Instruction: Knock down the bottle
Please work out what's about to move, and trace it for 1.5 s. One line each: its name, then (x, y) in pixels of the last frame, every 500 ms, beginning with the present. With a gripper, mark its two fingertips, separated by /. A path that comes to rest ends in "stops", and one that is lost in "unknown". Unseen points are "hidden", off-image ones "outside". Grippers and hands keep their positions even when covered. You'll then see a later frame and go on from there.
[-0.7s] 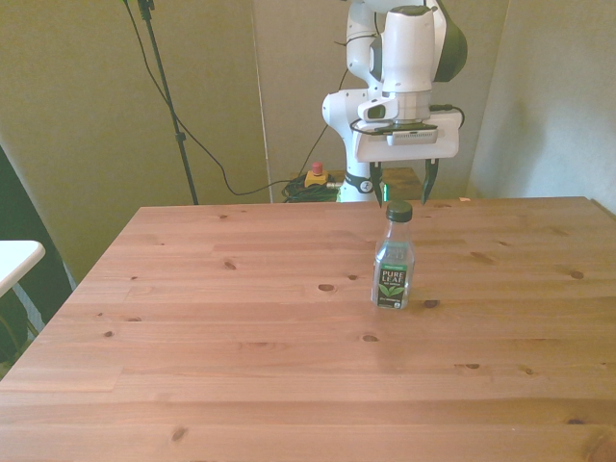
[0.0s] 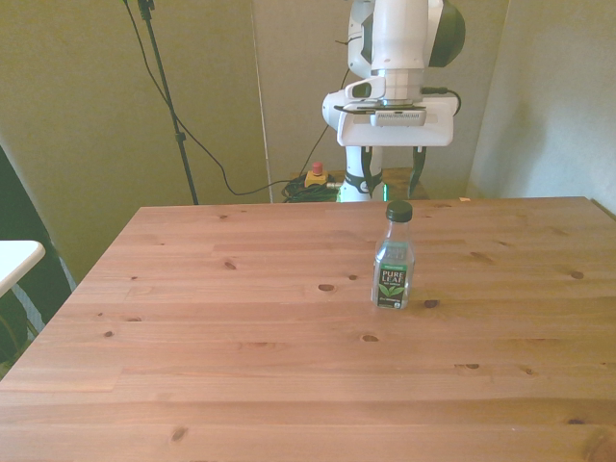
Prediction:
robot gripper: (371, 197)/(409, 198) (382, 204)/(403, 205) (390, 212)/(398, 212) (393, 215)/(398, 215)

